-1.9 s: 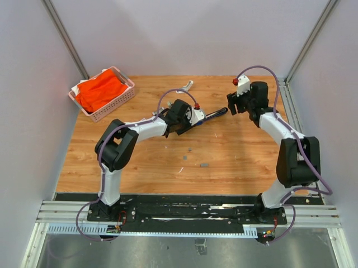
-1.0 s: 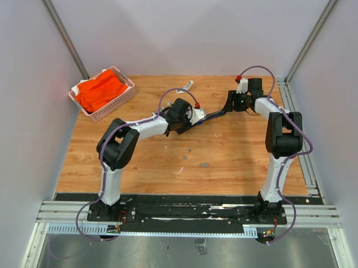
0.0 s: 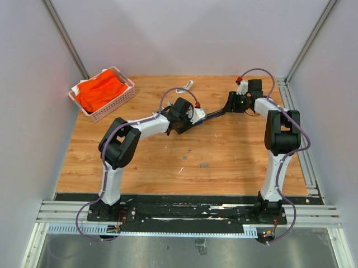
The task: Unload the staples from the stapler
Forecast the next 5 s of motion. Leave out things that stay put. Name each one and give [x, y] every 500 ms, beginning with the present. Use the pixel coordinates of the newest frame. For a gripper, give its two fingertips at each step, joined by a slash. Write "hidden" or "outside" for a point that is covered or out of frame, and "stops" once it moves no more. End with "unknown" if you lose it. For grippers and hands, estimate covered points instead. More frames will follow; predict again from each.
robot's left gripper: [182, 123]/[185, 129] [182, 123]/[185, 129] [180, 123]/[185, 132] [178, 118]/[185, 130] [178, 120]/[185, 132] [177, 107]/[187, 122] [150, 110]/[163, 126] [143, 114]/[156, 128] [144, 107]/[157, 120] [142, 103]/[156, 111] [149, 103]/[159, 108]
robot's right gripper: [223, 111]/[229, 111] [223, 109]/[228, 110] [223, 109]/[228, 109] [225, 109]/[230, 109] [226, 109]/[231, 109] [228, 104]/[235, 104] [229, 108]/[238, 103] [219, 126]/[226, 115] [220, 139]/[225, 127] stops

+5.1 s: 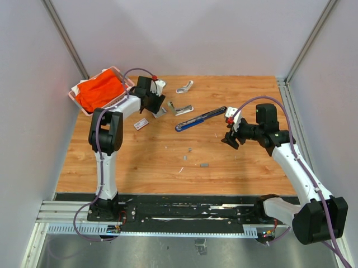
small grey staple box tray: [160, 113] [160, 113] [160, 113] [160, 120] [160, 127] [164, 133] [170, 138] stops
robot's left gripper: [150, 105]/[159, 110] [154, 109]/[159, 112] [157, 111]/[158, 111] [157, 116]/[157, 116] [157, 122]/[158, 122] [163, 132]/[163, 132] [168, 134]/[169, 135] [165, 127]/[169, 136] [134, 122]/[147, 136] [131, 132]/[145, 147] [132, 133]/[145, 147]
robot's right gripper: [222, 140]/[227, 127] [222, 140]/[227, 127] [222, 140]/[227, 127] [222, 140]/[227, 127] [222, 140]/[227, 127] [216, 145]/[219, 132] [213, 147]/[215, 134] [204, 150]/[205, 138] [190, 142]/[190, 135] [188, 145]/[188, 140] [189, 149]/[189, 144]

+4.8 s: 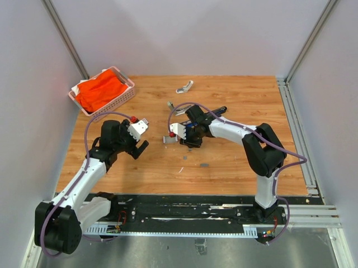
robot's left gripper: [132, 133]/[145, 147] [131, 133]/[145, 147] [132, 133]/[145, 147] [132, 134]/[145, 148] [132, 134]/[145, 148] [133, 132]/[146, 146] [144, 126]/[156, 138] [152, 121]/[163, 132] [161, 121]/[171, 130] [163, 131]/[173, 135] [165, 133]/[175, 137]
robot's right gripper: [189, 147]/[189, 142] [189, 149]/[189, 144] [189, 149]/[188, 143] [189, 151]/[189, 145] [189, 151]/[189, 147] [188, 150]/[188, 149] [187, 147]/[187, 146] [188, 147]/[188, 145] [190, 148]/[190, 146] [193, 142]/[194, 139] [194, 139]/[195, 136]

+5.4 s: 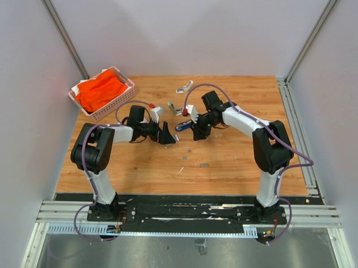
short staple strip: [190, 150] [190, 150] [190, 150] [190, 150] [190, 150] [190, 148] [183, 137] [177, 138] stops
robot's left gripper: [167, 137]/[176, 141] [168, 140]/[175, 145] [160, 131]/[168, 138] [149, 132]/[158, 142] [148, 135]/[157, 144] [148, 134]/[157, 144] [147, 135]/[156, 144] stops
robot's right gripper: [194, 140]/[195, 136] [192, 147]/[193, 144] [190, 149]/[191, 146] [187, 150]/[188, 148] [188, 149]/[189, 147] [189, 147]/[189, 147] [183, 135]/[183, 135] [171, 138]/[171, 137] stops

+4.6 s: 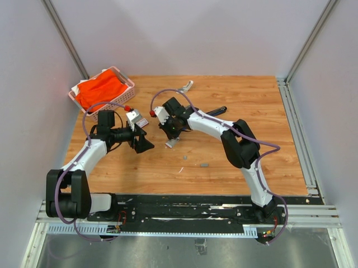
robot's right gripper: [169, 138]/[169, 138] [169, 140]/[169, 139] [169, 140]/[170, 139] [169, 135]/[170, 133] [181, 146]/[182, 142] [184, 158]/[186, 153] [185, 159]/[187, 154] [185, 158]/[188, 153] [186, 156]/[188, 153] [185, 155]/[185, 154] [182, 150]/[182, 150]

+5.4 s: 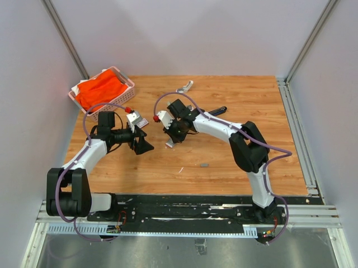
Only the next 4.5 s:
robot's right gripper: [174, 142]/[174, 142] [174, 142]/[174, 142] [174, 143]/[174, 143] [173, 143]/[174, 141] [169, 143]/[175, 134] [169, 145]/[174, 135] [169, 148]/[174, 138] stops

